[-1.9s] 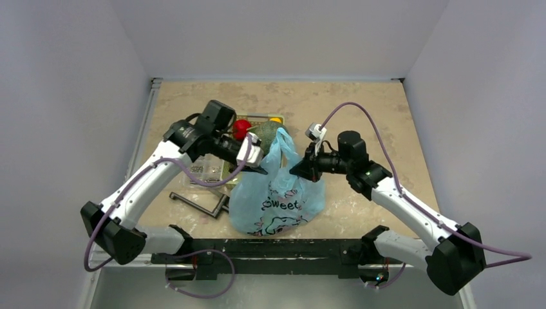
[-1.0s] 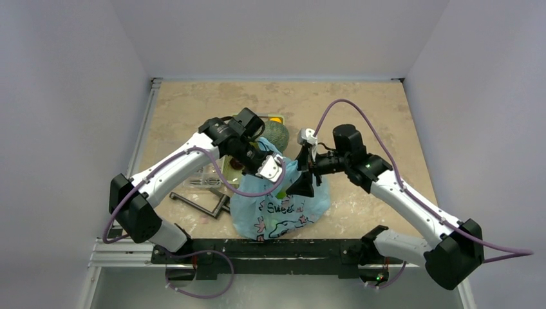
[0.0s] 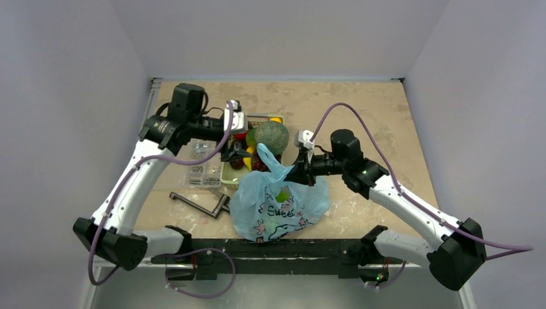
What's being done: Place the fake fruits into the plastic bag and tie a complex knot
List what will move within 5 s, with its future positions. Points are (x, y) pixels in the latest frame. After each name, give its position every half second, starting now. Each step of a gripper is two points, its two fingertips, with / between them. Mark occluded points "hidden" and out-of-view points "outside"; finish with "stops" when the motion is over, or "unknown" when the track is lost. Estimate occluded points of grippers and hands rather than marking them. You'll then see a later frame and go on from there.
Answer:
robot's left gripper: (252, 127)/(253, 154) (262, 145)/(261, 151) (264, 141)/(261, 156) (269, 150)/(269, 151) (276, 204)/(276, 205) (274, 179)/(274, 180) (278, 176)/(278, 177) (279, 178)/(279, 179) (279, 175)/(280, 176) (285, 177)/(285, 178) (290, 177)/(290, 178)
robot's right gripper: (282, 177)/(282, 176) (282, 176)/(282, 175) (282, 176)/(283, 175) (281, 174)/(282, 172) (281, 172)/(281, 171) (284, 177)/(285, 176) (283, 184)/(284, 181) (291, 147)/(294, 138) (286, 170)/(289, 161) (277, 188)/(277, 177) (278, 195)/(277, 185)

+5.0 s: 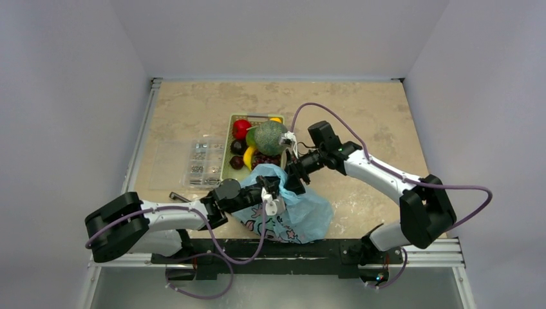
light blue plastic bag: (283, 207) (286, 210) (288, 209) (288, 210) (288, 211) (288, 212) (290, 212) (296, 207) (302, 207) stops
robot's left gripper: (290, 177)/(291, 178) (293, 181)/(293, 182) (294, 190)/(294, 191) (293, 191)/(293, 192) (292, 193)/(292, 194) (299, 187)/(299, 188) (299, 182)/(299, 183) (302, 177)/(302, 177) (304, 179)/(304, 180) (318, 190)/(318, 191) (319, 187)/(319, 187)
robot's right gripper: (278, 196)/(277, 186) (281, 201)/(279, 187) (291, 180)/(290, 172) (300, 173)/(301, 162) (299, 186)/(300, 177) (285, 199)/(284, 187) (283, 200)/(282, 189) (289, 185)/(288, 172) (306, 178)/(306, 171) (296, 191)/(296, 181) (300, 186)/(300, 173)

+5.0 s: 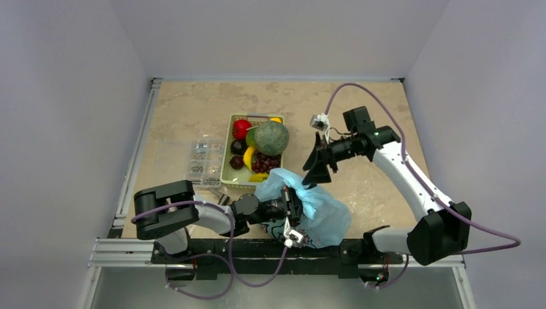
robot's left gripper: (318, 186)/(318, 187) (316, 182)/(316, 182) (313, 169)/(314, 169) (314, 169)/(314, 169) (314, 170)/(314, 170) (314, 170)/(315, 171) (315, 171)/(315, 172) (314, 172)/(314, 172) (291, 183)/(292, 189) (274, 181)/(279, 203) (297, 192)/(295, 204)
robot's right gripper: (303, 182)/(303, 169) (313, 180)/(316, 169) (305, 190)/(306, 178) (313, 182)/(316, 167) (322, 172)/(324, 158) (318, 179)/(317, 167) (310, 184)/(308, 172) (310, 179)/(310, 177) stops

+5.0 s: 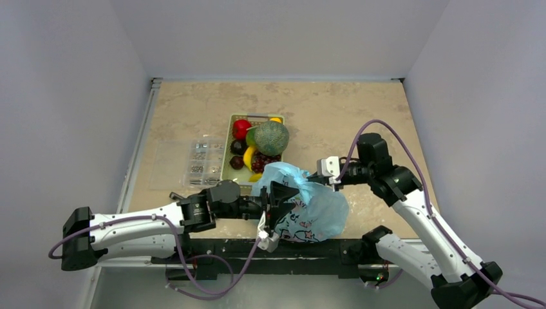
light blue plastic bag: (300, 204) (301, 204) (302, 206) (295, 214) (293, 216) (293, 216) (293, 216) (293, 216) (298, 211) (325, 189) (322, 173)
robot's left gripper: (299, 191)/(296, 204) (310, 192)/(307, 201) (300, 200)/(300, 201) (279, 224)/(279, 225) (276, 227)/(275, 228) (276, 227)/(276, 228) (277, 227)/(276, 228) (277, 227)/(276, 228) (276, 221)/(275, 222) (296, 173)/(296, 174) (291, 175)/(291, 176)
robot's right gripper: (307, 180)/(306, 178) (306, 179)/(306, 178) (308, 175)/(308, 174) (316, 167)/(316, 166) (309, 176)/(309, 155) (305, 189)/(301, 174) (296, 194)/(293, 179) (291, 192)/(291, 191) (318, 159)/(318, 158) (366, 146)/(367, 145) (364, 156)/(365, 155)

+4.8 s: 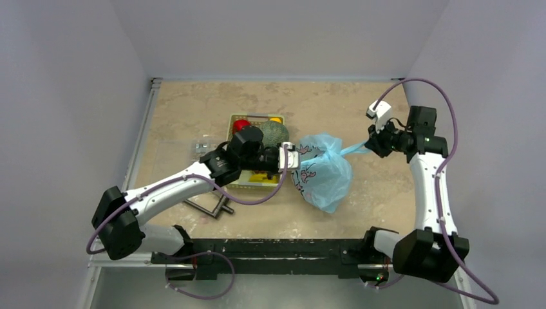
light blue plastic bag: (322, 171) (322, 176) (331, 178) (334, 181) (334, 182) (334, 181) (334, 183) (340, 171) (336, 176) stops
robot's left gripper: (299, 166)/(299, 167) (273, 183)/(273, 184) (271, 173)/(272, 188) (305, 159)/(311, 184) (303, 177)/(305, 185) (304, 185)/(305, 186) (300, 194)/(300, 195) (304, 180)/(304, 181) (296, 188)/(296, 189) (302, 190)/(302, 191) (294, 188)/(293, 192)
robot's right gripper: (368, 144)/(368, 143) (369, 152)/(370, 152) (374, 154)/(375, 154) (370, 158)/(371, 157) (370, 159)/(371, 158) (372, 154)/(373, 153) (368, 158)/(368, 157) (372, 146)/(373, 145) (370, 153)/(371, 152) (373, 147)/(374, 146) (374, 148)/(376, 147)

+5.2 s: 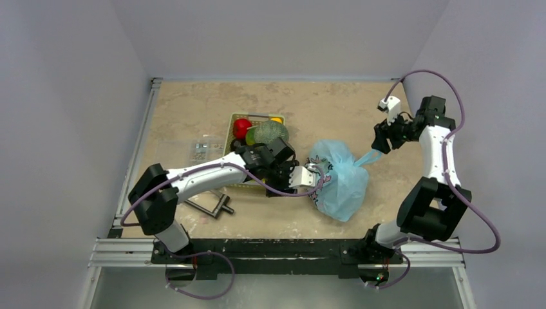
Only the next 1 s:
robot's left gripper: (284, 179)/(283, 195) (280, 136)/(286, 166) (198, 111)/(219, 115)
robot's right gripper: (372, 146)/(382, 137) (356, 114)/(375, 101) (331, 118)/(352, 107)

